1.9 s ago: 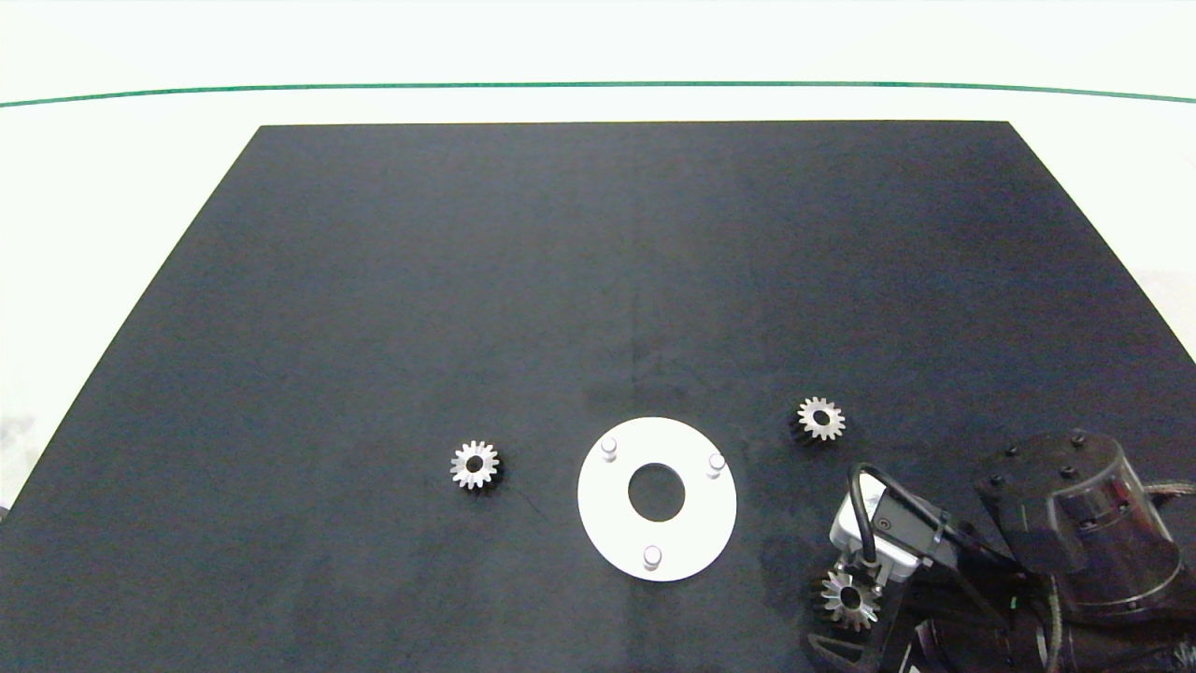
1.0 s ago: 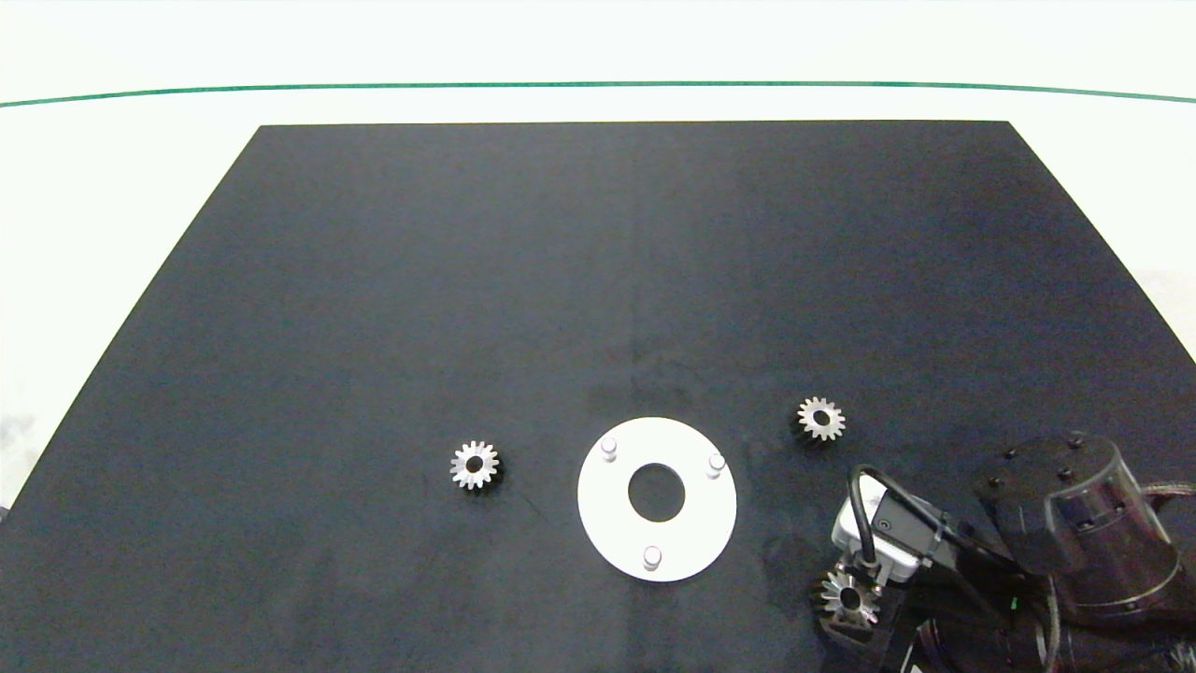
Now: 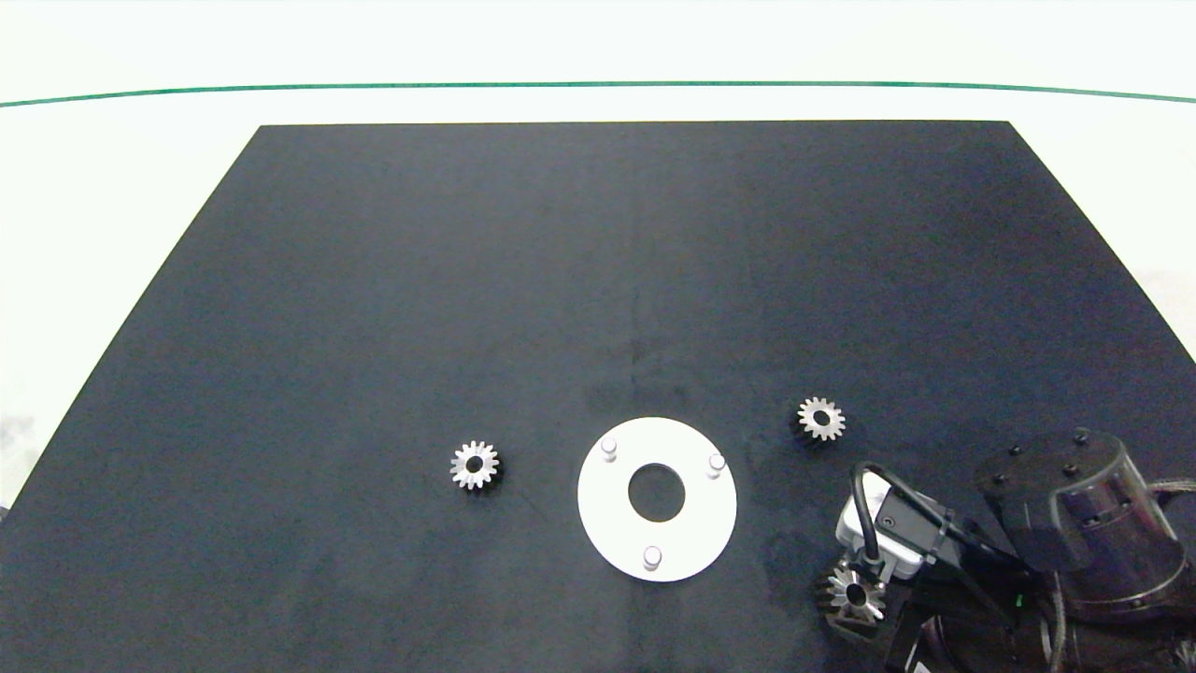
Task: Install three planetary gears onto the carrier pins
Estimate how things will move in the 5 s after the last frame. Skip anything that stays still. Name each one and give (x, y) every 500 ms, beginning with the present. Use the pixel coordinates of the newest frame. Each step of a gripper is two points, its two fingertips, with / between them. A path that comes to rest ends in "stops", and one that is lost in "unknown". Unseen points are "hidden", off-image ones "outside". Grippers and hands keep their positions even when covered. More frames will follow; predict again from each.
small metal gear: (852, 596) (820, 582) (788, 568) (757, 555) (725, 552) (694, 551) (675, 558) (661, 553) stops
robot's right gripper: (845, 596)/(852, 581) (846, 567)/(854, 552) (819, 557)/(825, 540) (747, 555)/(754, 537) (724, 558)/(730, 539) (683, 553)/(690, 534) (674, 564)/(680, 545) (655, 550)/(662, 532) stops

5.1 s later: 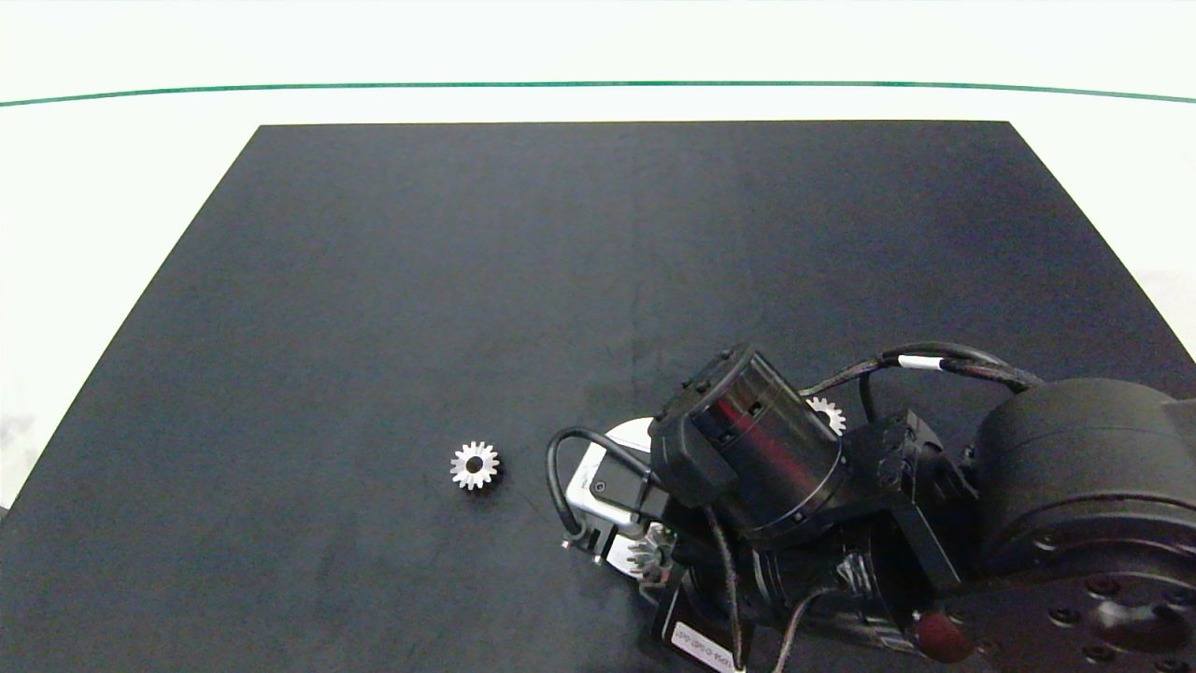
robot's right gripper: (655, 560)/(662, 542) (651, 555)/(658, 537) (649, 556)/(656, 538) (626, 616)/(675, 488) (644, 612)/(694, 480) (814, 483)/(883, 381) (909, 497)/(983, 414) (871, 482)/(950, 411) (839, 463)/(917, 403) (813, 458)/(887, 399) (799, 448)/(871, 391)

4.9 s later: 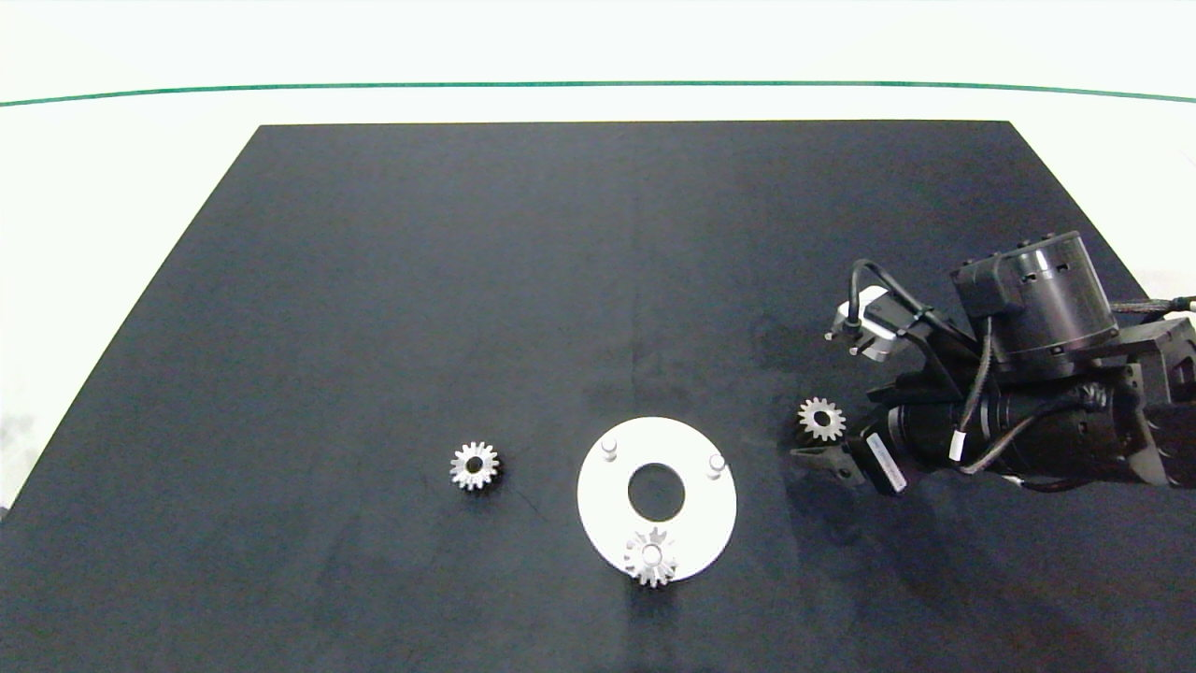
small metal gear: (819, 421) (819, 421) (819, 421) (819, 420) (820, 419) (820, 419) (820, 419) (819, 420) (809, 430) (788, 444) (755, 452)
robot's right gripper: (801, 448)/(873, 391) (791, 443)/(863, 387) (790, 436)/(850, 390) (793, 434)/(842, 397) (799, 428)/(836, 399) (805, 426)/(832, 405) (812, 422)/(827, 410) (817, 420)/(823, 415) (807, 436)/(813, 430) (782, 442)/(788, 434) (754, 452)/(760, 444)

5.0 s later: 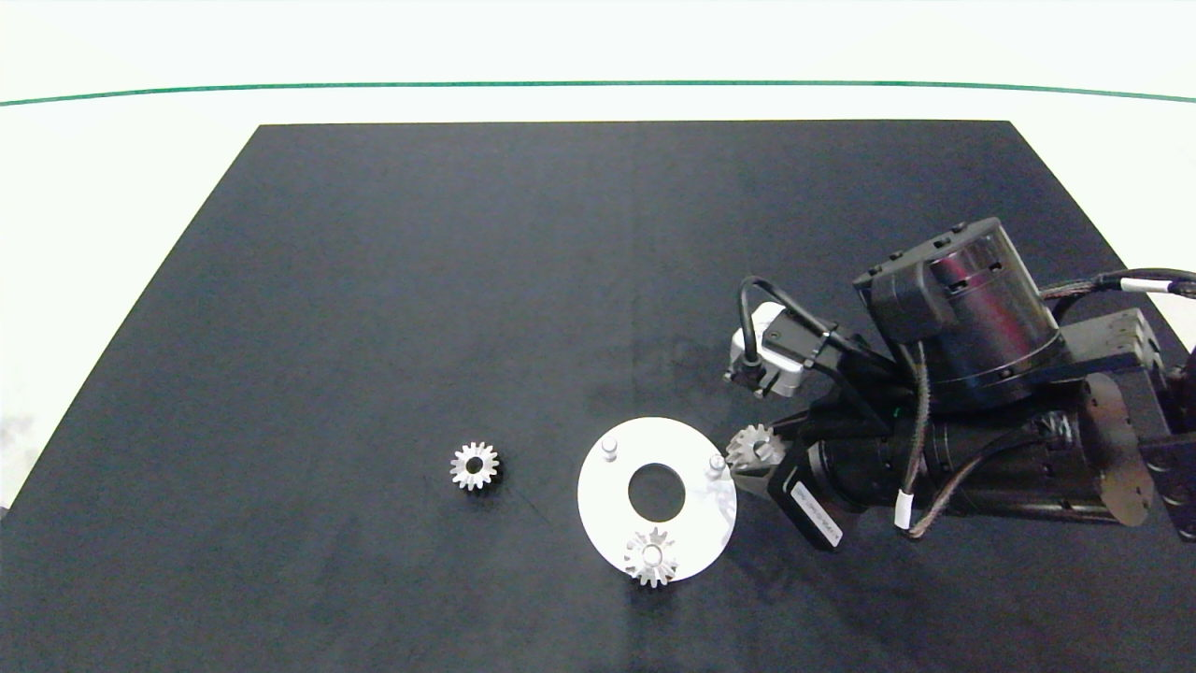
small metal gear: (755, 452) (734, 459) (725, 456) (719, 458) (718, 460) stops
robot's left gripper: outside outside outside outside outside outside outside outside (246, 445)/(346, 546) (422, 421)/(507, 515) (463, 426)/(542, 513)
robot's right gripper: (754, 452)/(760, 444) (728, 459)/(734, 451) (723, 456)/(728, 448) (716, 456)/(722, 449) (717, 458)/(722, 451) (690, 502)/(752, 418) (712, 470)/(781, 386) (1019, 457)/(1119, 352) outside outside outside

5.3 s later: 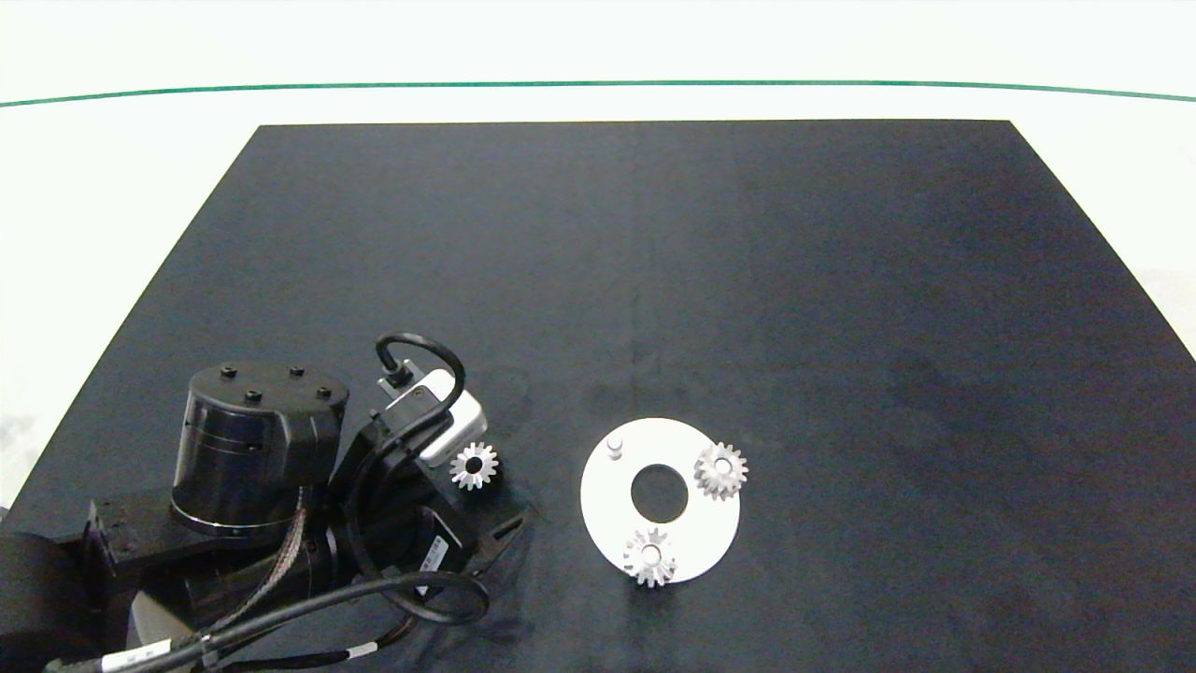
small metal gear: (476, 467) (476, 467) (476, 467) (476, 467) (476, 467) (476, 467) (476, 467) (476, 467) (479, 465) (495, 457) (533, 448)
robot's left gripper: (449, 439)/(523, 525) (439, 428)/(511, 511) (446, 432)/(516, 513) (449, 443)/(508, 510) (456, 444)/(504, 498) (461, 450)/(499, 492) (468, 458)/(494, 488) (473, 465)/(489, 483) (478, 470)/(484, 477) (486, 466)/(491, 471) (532, 437)/(537, 443)

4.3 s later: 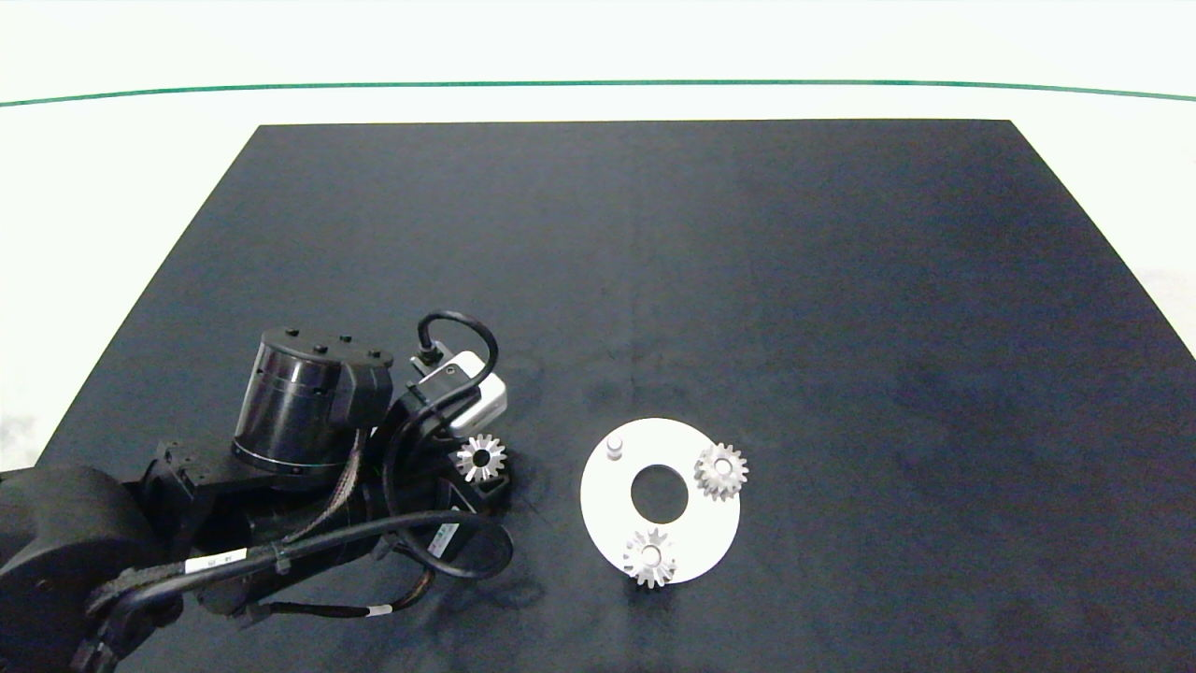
small metal gear: (482, 460) (520, 451) (558, 443) (602, 442) (622, 435) (632, 435) (635, 439) (635, 442) (622, 437) stops
robot's left gripper: (485, 462)/(489, 467) (512, 443)/(516, 449) (562, 441)/(567, 447) (607, 444)/(612, 451) (624, 452)/(628, 459) (631, 437)/(635, 444) (638, 438)/(642, 445) (638, 444)/(643, 450) (623, 435)/(627, 441) stops

